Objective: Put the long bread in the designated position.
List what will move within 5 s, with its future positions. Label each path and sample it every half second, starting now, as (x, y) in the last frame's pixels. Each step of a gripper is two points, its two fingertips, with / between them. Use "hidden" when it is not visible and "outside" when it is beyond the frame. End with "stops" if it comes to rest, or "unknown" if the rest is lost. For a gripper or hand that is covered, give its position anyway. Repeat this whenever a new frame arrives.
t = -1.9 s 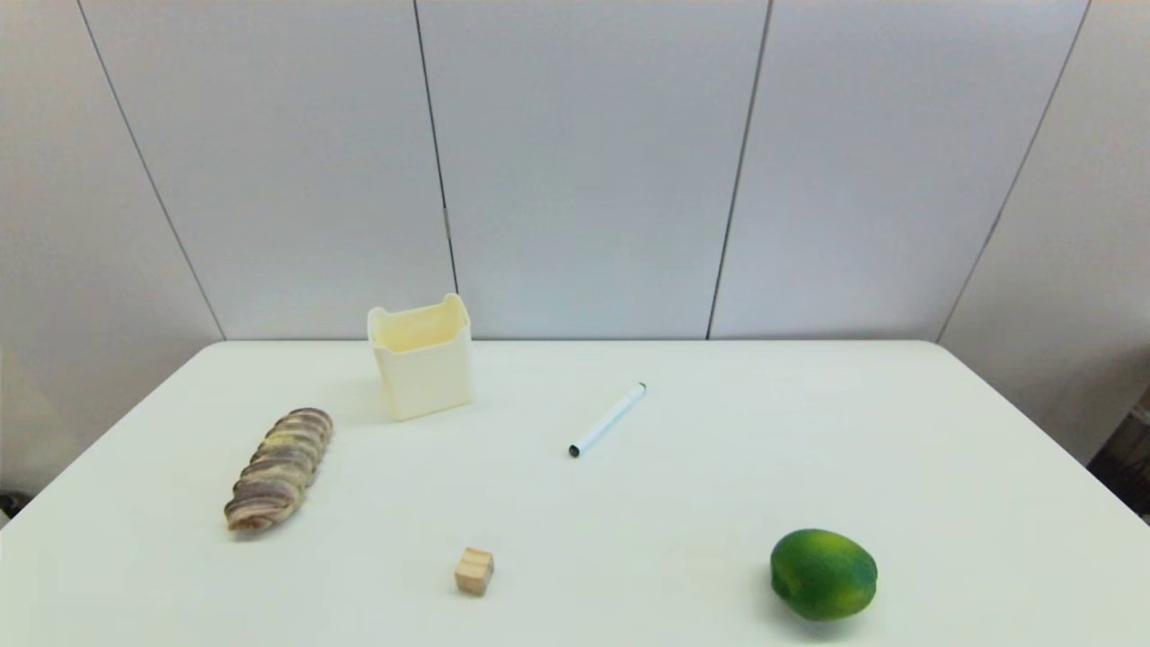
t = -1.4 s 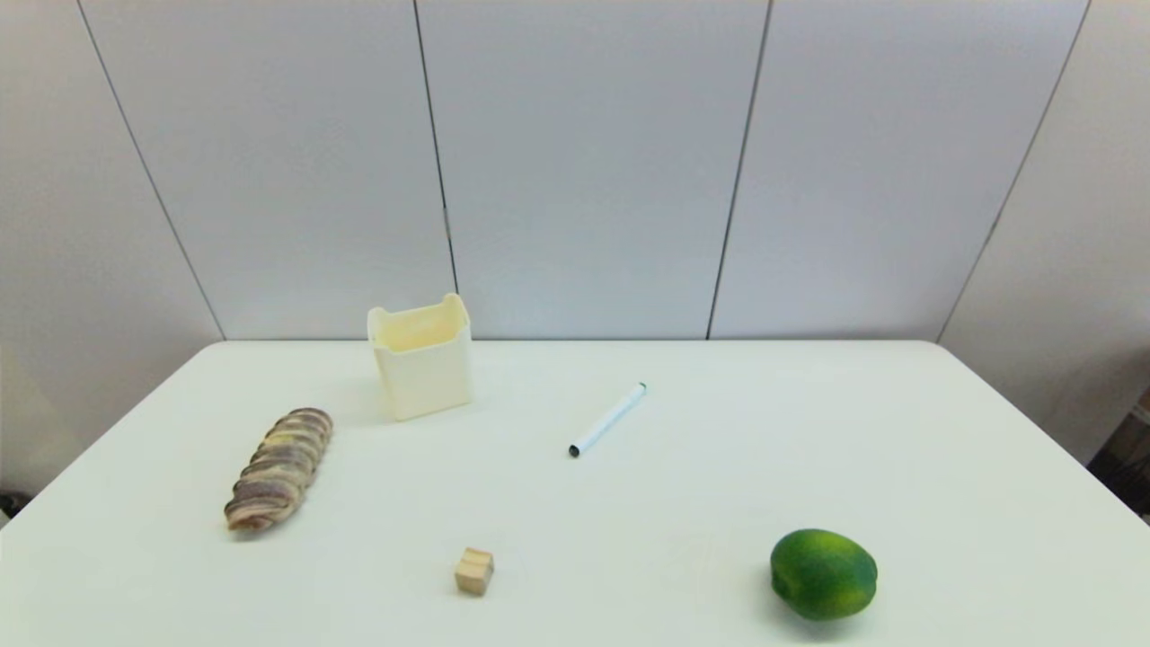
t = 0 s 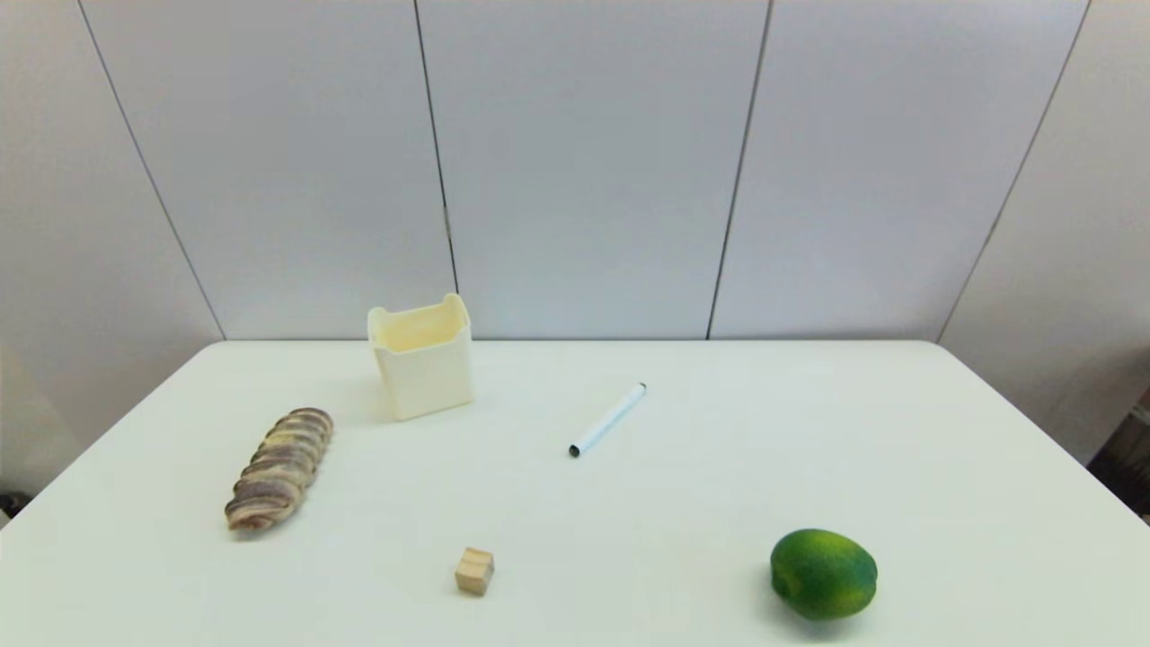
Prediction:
long striped bread: (280, 469) (280, 469) (280, 469) (280, 469) (280, 469) (279, 468) (271, 464) (321, 311) (370, 158) (571, 110) (740, 189)
robot's left gripper: outside (85, 150)/(204, 159) (225, 312)/(312, 323) (221, 389)/(307, 400) (231, 433)/(314, 444) (245, 455)/(324, 465) (269, 449)/(302, 452) (271, 337)/(280, 338) (375, 146)/(384, 147) (580, 68)/(590, 68) (748, 172)/(760, 172)

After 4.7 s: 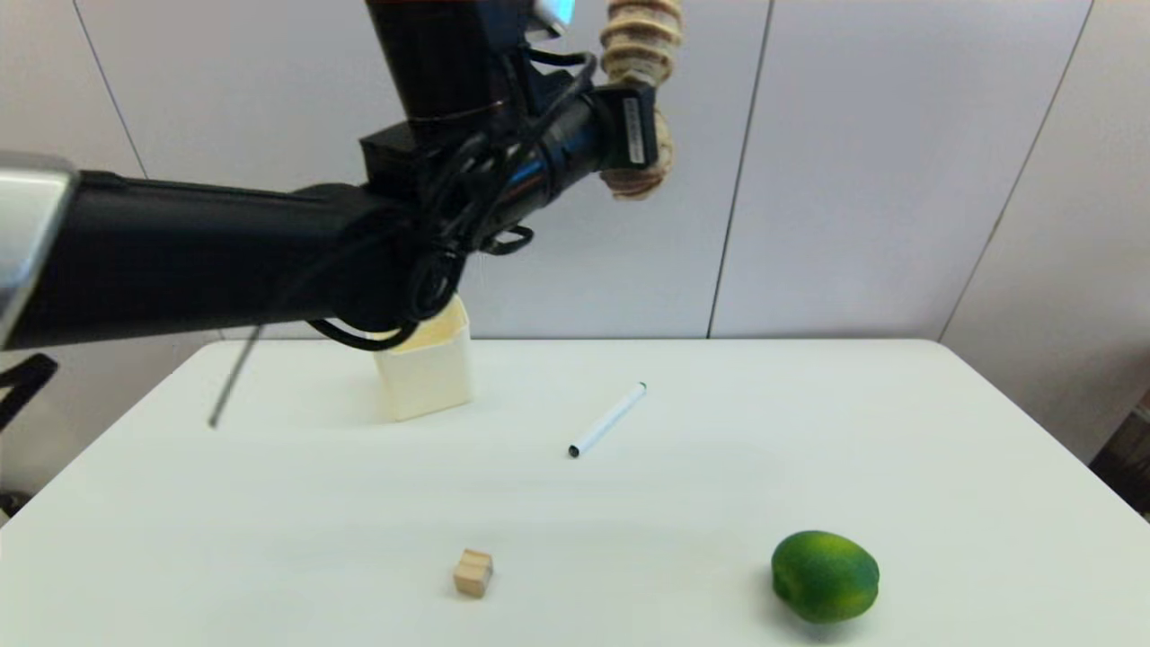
long striped bread: (638, 93) (758, 239) (789, 367) (783, 432) (769, 434) (767, 430) (774, 420) (779, 413) (779, 414) stops
robot's left gripper: (644, 81)/(655, 81) (781, 220)/(793, 221) (799, 369)/(810, 372) (790, 424)/(800, 428) (769, 424)/(778, 428) (773, 416)/(783, 421) (781, 405)/(791, 409) (785, 395)/(796, 399) (789, 401)/(799, 406) stops

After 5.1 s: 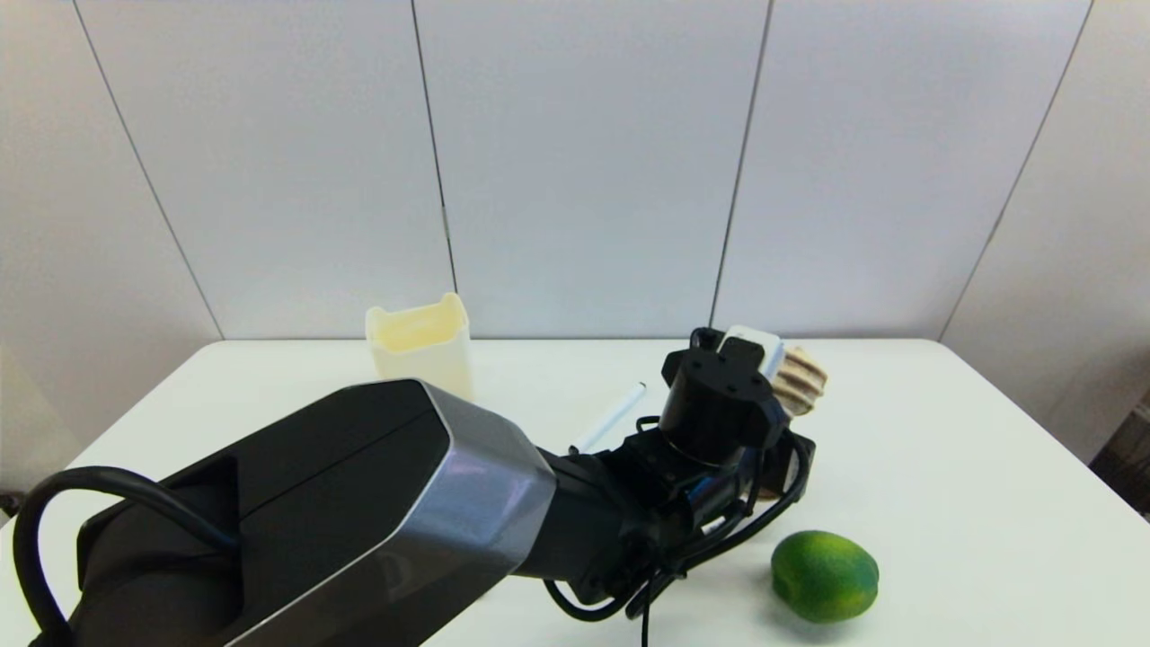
long striped bread: (778, 424) (778, 432) (779, 428) (772, 431) (760, 439) (752, 439) (747, 437) (747, 437) hidden (747, 437) (747, 437)
robot's left gripper: (786, 408)/(796, 412) (781, 418)/(790, 422) (786, 413)/(796, 417) (771, 406)/(803, 421) (752, 408)/(821, 443) (733, 439)/(806, 489) (734, 425)/(809, 482) (763, 392)/(850, 451) (764, 329)/(865, 379) (624, 246)/(712, 285) (385, 369)/(459, 412)

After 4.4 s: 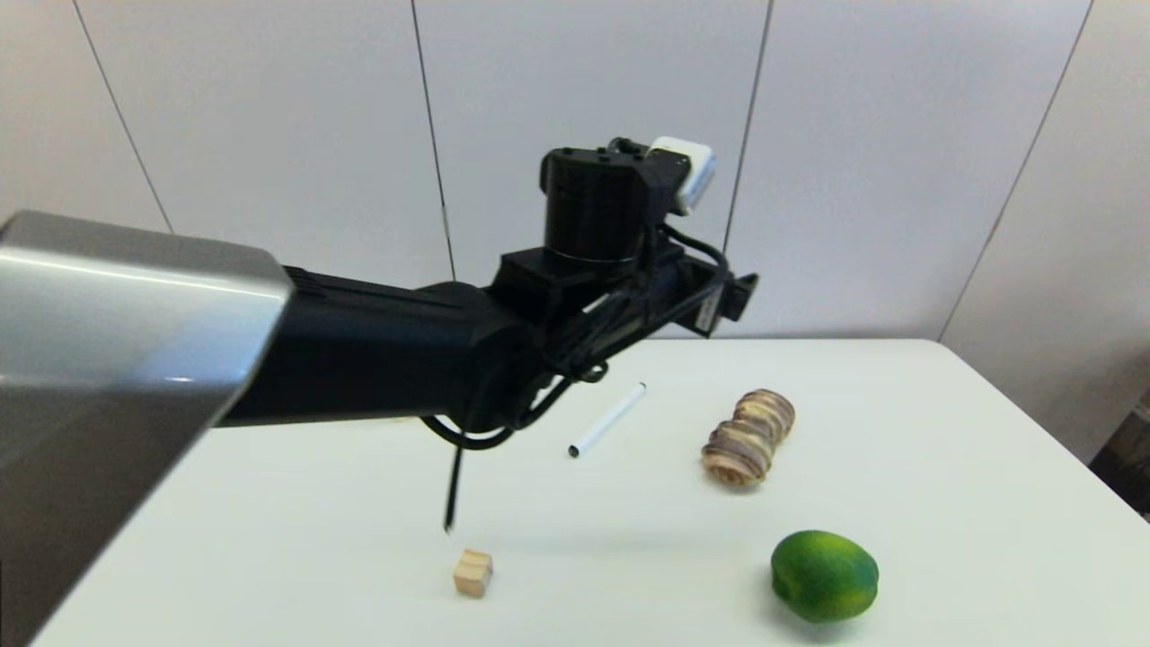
robot's left gripper: (668, 231)/(765, 268) (431, 350)/(504, 393) (190, 424)/(284, 457) (25, 392)/(159, 408) outside/(10, 430) outside outside outside outside stops

